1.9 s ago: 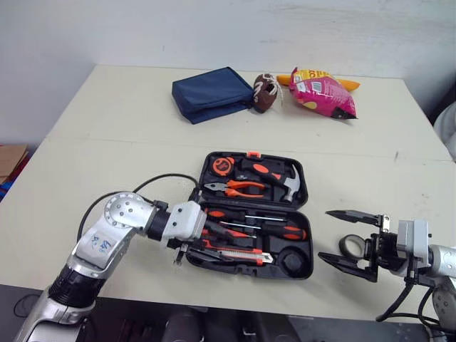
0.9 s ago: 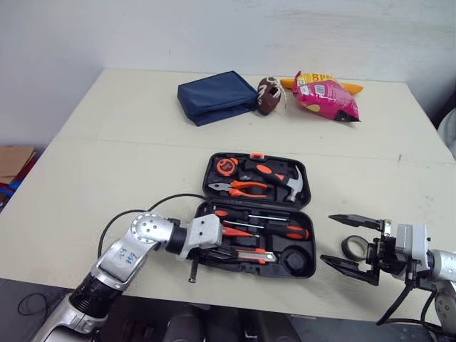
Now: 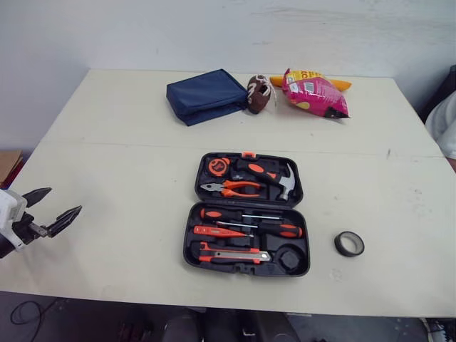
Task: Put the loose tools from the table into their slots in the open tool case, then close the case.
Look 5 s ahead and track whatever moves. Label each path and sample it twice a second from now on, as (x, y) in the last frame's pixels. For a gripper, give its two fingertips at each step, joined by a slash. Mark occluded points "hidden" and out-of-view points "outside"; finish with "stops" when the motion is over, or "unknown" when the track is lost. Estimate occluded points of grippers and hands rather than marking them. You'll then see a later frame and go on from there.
black tape roll: (352, 247) (352, 247) (352, 247) (356, 249) (331, 253) (305, 257) (300, 259) (302, 263) (299, 266) stops
left gripper: (52, 188)/(82, 207) (152, 187)/(164, 220) (212, 208)/(217, 251) (223, 205)/(227, 249) (221, 207)/(225, 253) (219, 209)/(224, 257) (219, 209)/(225, 256) (216, 208)/(222, 254) (207, 207)/(213, 249) (185, 201)/(192, 228) (163, 195)/(170, 207)
right gripper: outside (416, 219)/(392, 251) (356, 240)/(346, 274) (350, 247)/(346, 263) (326, 251)/(322, 266) (302, 256)/(299, 270) (297, 258)/(294, 273) (294, 257)/(297, 274) (287, 251)/(296, 270) (296, 235)/(300, 246) (305, 218)/(304, 223)

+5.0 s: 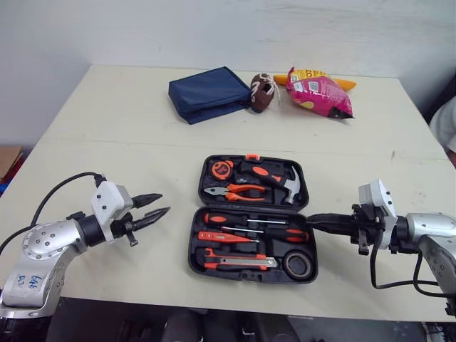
black tape roll: (298, 265) (294, 265) (290, 264) (282, 248) (284, 243) (284, 242) (283, 241) (283, 239) (282, 231) (280, 220) (279, 219)
black tool case with orange latch: (253, 219) (250, 219) (245, 218) (240, 206) (242, 203) (241, 201) (241, 200) (240, 198) (242, 187) (244, 178) (247, 193)
left gripper: (163, 195)/(170, 207) (183, 199)/(187, 206) (197, 201)/(199, 204) (192, 191)/(195, 193) (157, 172)/(175, 182) (167, 167)/(181, 176) (190, 167)/(195, 172) (200, 166)/(201, 169) (198, 156)/(199, 160) (190, 150)/(193, 153) (156, 163)/(167, 174)
right gripper: (305, 218)/(304, 223) (299, 215)/(299, 220) (293, 211)/(293, 216) (286, 200)/(286, 205) (313, 179)/(300, 188) (307, 175)/(296, 182) (290, 175)/(286, 180) (284, 173)/(282, 178) (287, 165)/(285, 169) (295, 160)/(292, 164) (318, 177)/(309, 190)

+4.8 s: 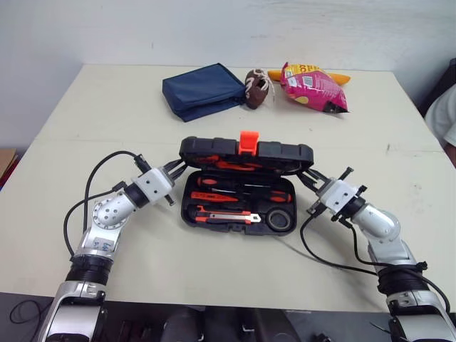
black tool case with orange latch: (244, 185) (253, 204) (255, 208) (253, 204) (245, 198) (238, 198) (234, 198) (234, 198) (234, 198) (233, 198) (229, 199)
left gripper: (185, 158)/(190, 163) (111, 171)/(133, 191) (158, 158)/(164, 164) (201, 161)/(203, 163) (202, 171)/(204, 174) (195, 168)/(196, 171) (229, 177)/(230, 180) (254, 184)/(254, 187) (252, 184)/(253, 187) (249, 186)/(249, 189) (244, 189)/(244, 192)
right gripper: (299, 166)/(294, 172) (346, 193)/(330, 217) (314, 239)/(312, 246) (292, 239)/(292, 243) (289, 215)/(289, 218) (290, 199)/(289, 202) (281, 193)/(281, 196) (272, 194)/(271, 198) (271, 203)/(270, 206) (267, 214)/(266, 217) (260, 212)/(259, 215)

